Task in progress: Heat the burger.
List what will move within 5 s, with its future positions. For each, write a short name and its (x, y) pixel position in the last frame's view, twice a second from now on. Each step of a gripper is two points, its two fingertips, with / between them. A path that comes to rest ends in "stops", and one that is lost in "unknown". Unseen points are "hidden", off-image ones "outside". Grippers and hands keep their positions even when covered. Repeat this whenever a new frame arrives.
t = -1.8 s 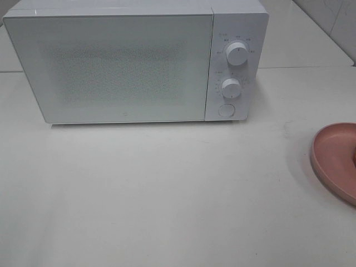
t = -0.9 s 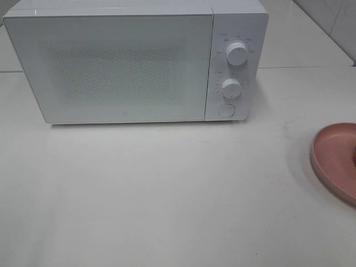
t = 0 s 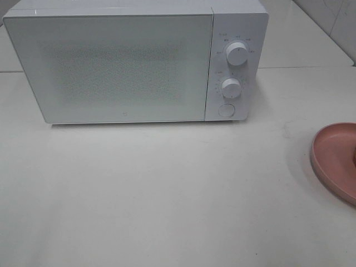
black robot gripper: outside outside outside (332, 71)/(335, 65) (297, 81)/(301, 75) (260, 98)/(264, 94) (240, 106)/(244, 104) (238, 106)/(242, 105) (246, 116)/(248, 119) (249, 127)/(250, 131) (239, 120)/(240, 123)

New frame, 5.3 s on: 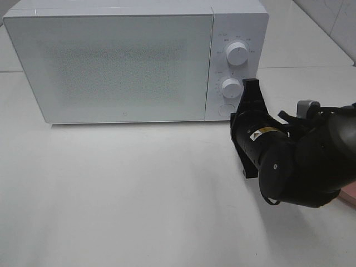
white microwave door: (116, 69) (116, 69) (116, 69) (116, 69) (116, 69) (116, 69) (104, 93) (69, 120) (48, 132) stops
black robot gripper: (234, 115)/(234, 119) (227, 108)/(228, 112) (222, 112)/(222, 116) (225, 108)/(225, 112) (224, 109)/(224, 113) (223, 107)/(224, 111) (223, 107)/(223, 111) (222, 107)/(223, 111) (222, 107)/(223, 111) (221, 113)/(222, 117) (226, 121)/(228, 125)

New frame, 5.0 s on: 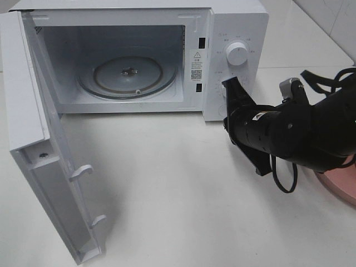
black robot gripper: (226, 121)/(228, 125) (214, 139)/(217, 142) (242, 167)/(251, 167) (270, 195)/(285, 192) (285, 177)/(307, 175) (301, 160)/(328, 158) (300, 166)/(328, 160) (297, 174)/(329, 164) (296, 181)/(337, 168) (303, 181)/(335, 172) (313, 178)/(329, 171)

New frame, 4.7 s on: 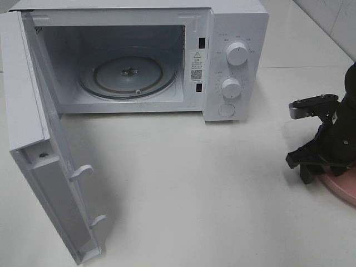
pink plate: (355, 164) (355, 164) (355, 162) (355, 159) (355, 155) hidden (355, 147) (352, 150) (328, 149) (301, 148) (278, 147)
burger: hidden hidden hidden hidden hidden hidden hidden hidden hidden (310, 125) (285, 121)
black robot gripper: (306, 181)/(335, 173) (317, 175)/(325, 170) (322, 178)/(329, 172) (332, 174)/(338, 169) (342, 182)/(348, 176) (352, 181)/(354, 175) (351, 175)/(355, 169) (341, 174)/(345, 165) (329, 167)/(333, 154) (318, 157)/(321, 142) (296, 153)/(299, 138)

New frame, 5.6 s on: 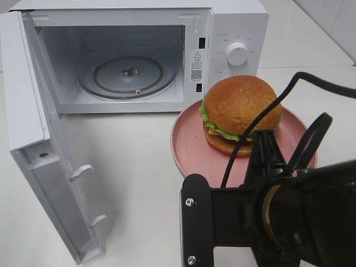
pink plate: (244, 144) (218, 147) (195, 154) (191, 149) (193, 146) (190, 142) (180, 135) (170, 125) (160, 113) (149, 106) (140, 103)
burger: (241, 115) (212, 113) (186, 118) (180, 115) (183, 115) (181, 112) (174, 105) (166, 97) (156, 86) (146, 80) (137, 78)
black robot gripper: (263, 147)/(264, 133) (242, 146)/(242, 132) (223, 150)/(221, 136) (219, 142)/(217, 127) (224, 134)/(222, 119) (223, 126)/(221, 112) (214, 116)/(212, 103) (203, 105)/(202, 93) (189, 94)/(187, 82) (176, 86)/(174, 75) (165, 82)/(163, 72)

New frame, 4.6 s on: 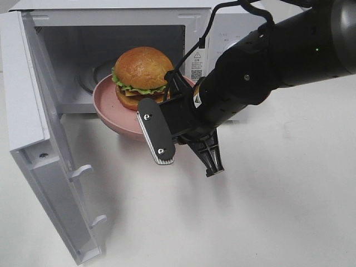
pink plate: (146, 105) (139, 103) (131, 96) (126, 91) (124, 82) (123, 76) (125, 72) (122, 71) (122, 74) stops
burger: (144, 79) (136, 78) (129, 71) (124, 66) (121, 59) (120, 52) (122, 48) (121, 49) (119, 52) stops
black robot gripper: (173, 85)/(171, 74) (162, 82)/(161, 71) (153, 75)/(151, 65) (145, 71)/(144, 61) (141, 64)/(140, 55) (138, 58)/(137, 49) (139, 55)/(138, 46) (137, 60)/(136, 47) (135, 79)/(136, 48) (138, 98)/(140, 45) (146, 111)/(149, 40)

